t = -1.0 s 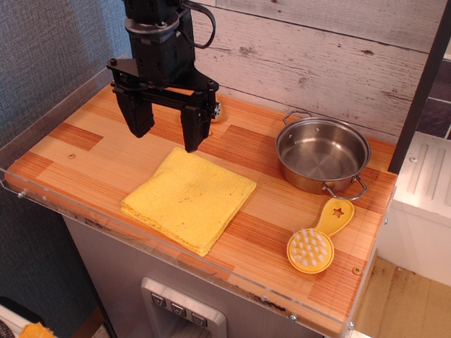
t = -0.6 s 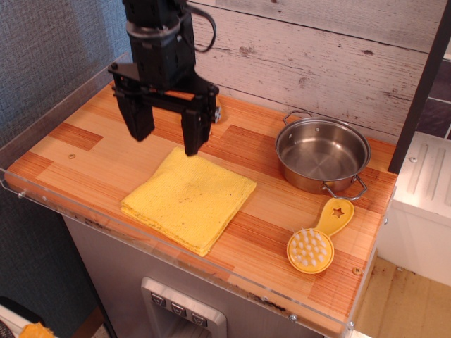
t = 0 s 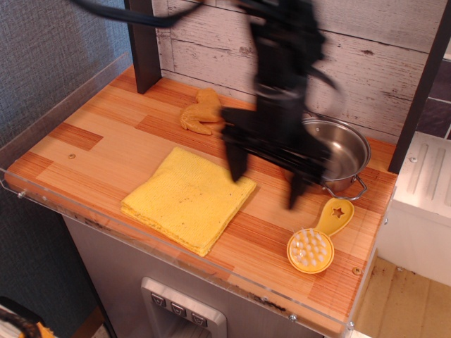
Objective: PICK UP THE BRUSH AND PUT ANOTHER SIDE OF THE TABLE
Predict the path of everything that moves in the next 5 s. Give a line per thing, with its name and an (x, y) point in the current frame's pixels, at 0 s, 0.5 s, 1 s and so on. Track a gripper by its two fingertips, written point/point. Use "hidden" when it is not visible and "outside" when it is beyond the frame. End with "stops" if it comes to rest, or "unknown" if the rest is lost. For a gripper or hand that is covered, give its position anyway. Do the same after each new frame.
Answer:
yellow brush with white bristles: (320, 237) (320, 237) (324, 242) (326, 243) (321, 220) (220, 147) (130, 106) (106, 114) (98, 119) (96, 124) (94, 128)
black robot gripper: (237, 181)/(291, 208) (271, 213)/(324, 243) (294, 243)/(345, 274) (299, 244)/(345, 275) (290, 220)/(340, 250) (194, 148)/(236, 173) (106, 113)/(140, 128) (85, 120)/(117, 134) (79, 125)/(107, 138) (78, 129)/(109, 144) (76, 134)/(111, 150)

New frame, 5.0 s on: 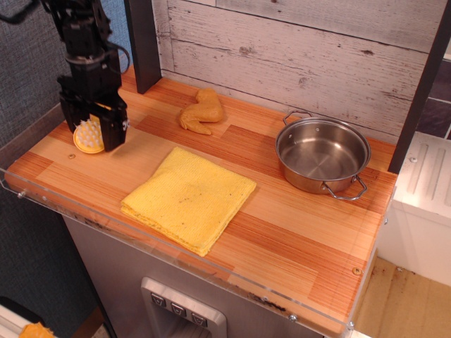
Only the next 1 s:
black robot gripper: (76, 134)/(111, 150) (75, 104)/(114, 124) (118, 111)/(165, 132)

